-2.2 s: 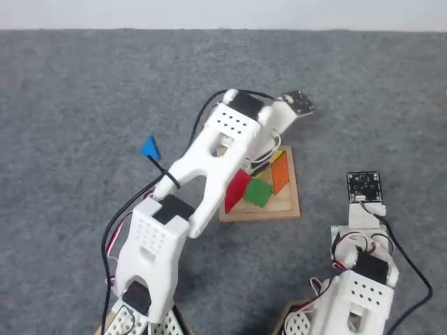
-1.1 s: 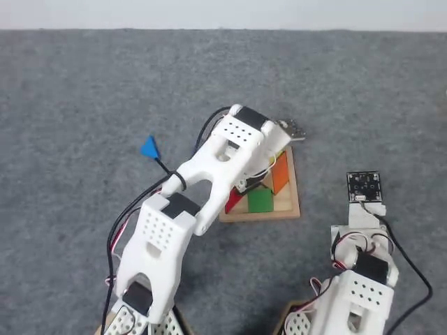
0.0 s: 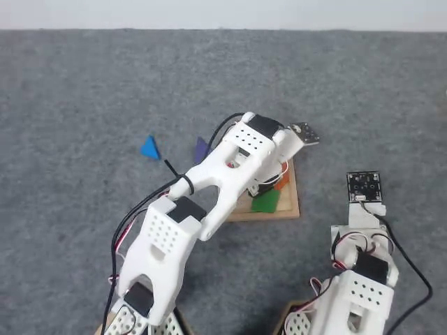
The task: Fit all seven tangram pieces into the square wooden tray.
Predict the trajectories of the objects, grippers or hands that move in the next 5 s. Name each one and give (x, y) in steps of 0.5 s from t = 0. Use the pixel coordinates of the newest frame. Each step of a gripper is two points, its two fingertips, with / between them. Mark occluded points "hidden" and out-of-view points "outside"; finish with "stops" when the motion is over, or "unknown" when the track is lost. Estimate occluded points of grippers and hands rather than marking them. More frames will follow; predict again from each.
green square piece: (266, 200) (261, 198) (261, 198) (261, 198) (259, 196) (256, 193) stops
left gripper: (254, 192)/(260, 195) (254, 170)/(259, 173) (263, 199)/(269, 202) (208, 186)/(216, 189) (224, 187)/(232, 191) (240, 189)/(248, 192) (231, 181)/(244, 185) (183, 160)/(211, 163) (143, 144)/(179, 146) (136, 154)/(158, 152) (147, 157)/(165, 159)
right gripper: (351, 250)/(360, 250) (351, 250)/(360, 250) (363, 251)/(372, 251) (383, 251)/(391, 253) (386, 252)/(394, 255) (389, 253)/(398, 256) (386, 249)/(394, 252) (373, 238)/(382, 240) (363, 229)/(372, 230) stops

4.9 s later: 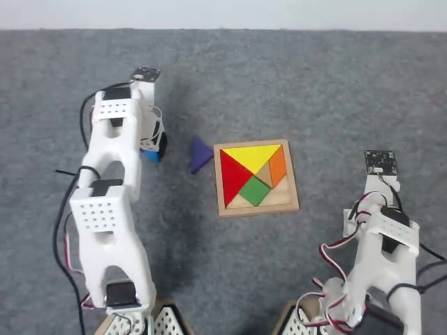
small blue triangle: (152, 153) (171, 164) (179, 169) hidden hidden hidden (170, 162) (209, 123) (231, 104) (225, 114) (211, 131)
left gripper: (142, 156)/(160, 158) (167, 159)/(185, 162) (178, 166)/(198, 174) (170, 186)/(191, 197) (165, 177)/(186, 188) (164, 170)/(184, 180) (162, 162)/(181, 171) (165, 150)/(178, 157) (192, 120)/(211, 124) (206, 112)/(228, 115) (200, 126)/(218, 131)

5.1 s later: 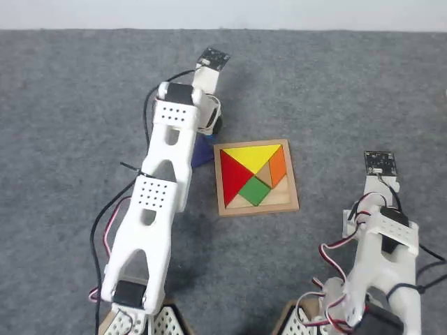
small blue triangle: (208, 134) (180, 186) (167, 196) (167, 191) (166, 186) (170, 183) (191, 180) (227, 185) (242, 200) stops
purple triangle: (200, 154) (199, 204) stops
left gripper: (198, 128)/(216, 134) (173, 179)/(188, 185) (151, 179)/(166, 188) (155, 179)/(174, 189) (159, 180)/(181, 191) (163, 179)/(184, 190) (183, 178)/(195, 186) (216, 184)/(226, 194) (230, 197)/(238, 209) (229, 194)/(237, 205) (228, 191)/(237, 201)

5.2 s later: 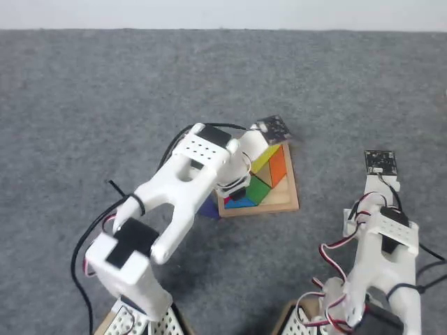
purple triangle: (200, 206) (200, 206) (200, 206) (199, 206) hidden hidden (210, 216) (218, 227) (226, 237) (230, 244) hidden
left gripper: (228, 190)/(237, 200) (213, 173)/(224, 182) (158, 178)/(175, 181) (104, 185)/(124, 182) (70, 188)/(90, 182) (43, 193)/(63, 183) (44, 192)/(63, 182) (47, 190)/(66, 180) (49, 188)/(69, 178) stops
right gripper: (363, 229)/(372, 230) (363, 229)/(372, 230) (326, 210)/(336, 209) (249, 204)/(259, 195) (206, 212)/(218, 198) (198, 217)/(209, 201) (200, 216)/(213, 201) (212, 218)/(225, 204) (225, 219)/(238, 206) (241, 236)/(254, 223) (226, 248)/(244, 238)

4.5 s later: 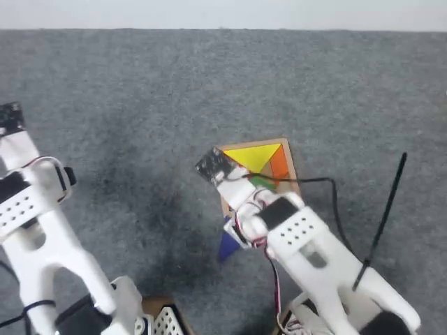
purple triangle: (230, 244) hidden hidden hidden hidden hidden hidden (210, 255) (210, 255) (209, 258) (205, 247)
left gripper: (52, 186)/(72, 177) (52, 186)/(72, 177) (52, 186)/(72, 177) (52, 186)/(72, 177) (52, 186)/(72, 177) (52, 186)/(72, 177) (56, 185)/(76, 177) (97, 201)/(116, 200) (187, 244)/(200, 260) (204, 251)/(214, 266) (201, 240)/(214, 251)
right gripper: (241, 236)/(254, 223) (226, 248)/(244, 238) (220, 253)/(240, 243) (219, 253)/(238, 242) (218, 253)/(236, 243) (215, 257)/(232, 245) (212, 252)/(229, 240) (247, 233)/(264, 225) (336, 221)/(354, 218) stops

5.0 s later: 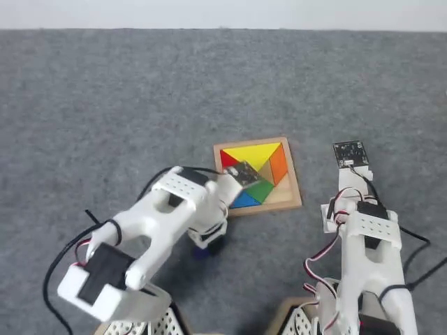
green square piece: (258, 189) (258, 189) (258, 189) (258, 189) (258, 189) (258, 189) (258, 189) (258, 189) (258, 189) hidden (281, 186)
small blue triangle: (244, 202) (244, 202) (244, 202) (244, 202) (244, 202) (244, 202) hidden hidden hidden hidden (267, 198)
purple triangle: (205, 247) (205, 221) (204, 200) (198, 198) hidden (192, 183) (192, 184) (192, 184) (194, 185) (207, 182) (219, 178)
square wooden tray: (257, 178) (257, 178) (257, 178) (257, 178) (257, 178) (257, 178) (257, 178) (257, 178) (257, 178) (262, 177) (279, 174)
large red triangle: (234, 177) (234, 177) (234, 177) (234, 177) (234, 177) (234, 177) (234, 177) (234, 177) (234, 177) (239, 177) (255, 175)
large yellow triangle: (253, 156) (253, 156) (253, 156) (253, 156) (253, 156) (253, 156) (253, 156) (253, 156) (253, 156) (257, 155) (273, 151)
orange parallelogram: (278, 165) (278, 165) (278, 165) (278, 165) (278, 165) (278, 165) (278, 165) (278, 165) (278, 165) (283, 163) (299, 158)
small brown triangle: (266, 173) (266, 173) (266, 173) (266, 173) (266, 173) (266, 173) (266, 173) (266, 173) (266, 173) (271, 172) (288, 168)
left gripper: (201, 240)/(214, 251) (195, 211)/(211, 221) (189, 187)/(207, 197) (184, 191)/(202, 201) (179, 193)/(197, 202) (153, 172)/(172, 177) (107, 181)/(125, 180) (61, 189)/(79, 182) (24, 196)/(41, 184) stops
right gripper: (337, 221)/(355, 218) (337, 221)/(355, 218) (337, 221)/(355, 218) (337, 221)/(355, 218) (336, 221)/(354, 218) (321, 219)/(339, 216) (271, 209)/(290, 205) (220, 199)/(240, 195) (183, 190)/(202, 187) (197, 188)/(213, 185) (209, 182)/(225, 178)

